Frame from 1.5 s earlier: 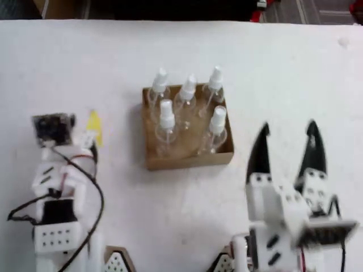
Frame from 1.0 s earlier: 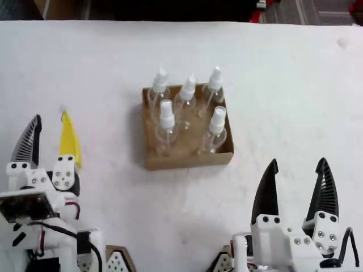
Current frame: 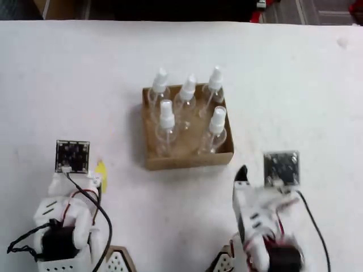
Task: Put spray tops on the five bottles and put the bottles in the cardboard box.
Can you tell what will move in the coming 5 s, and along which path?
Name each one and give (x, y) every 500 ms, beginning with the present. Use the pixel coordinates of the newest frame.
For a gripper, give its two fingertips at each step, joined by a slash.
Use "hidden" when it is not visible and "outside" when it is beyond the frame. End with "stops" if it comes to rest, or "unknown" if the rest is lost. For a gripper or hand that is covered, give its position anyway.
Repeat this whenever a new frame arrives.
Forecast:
left gripper: (81, 161)/(100, 160) (88, 169)/(104, 168) (94, 178)/(107, 177) (100, 184)/(110, 184) stops
right gripper: (244, 165)/(281, 165) (240, 173)/(267, 173) (235, 181)/(253, 181) (231, 188)/(242, 188) stops

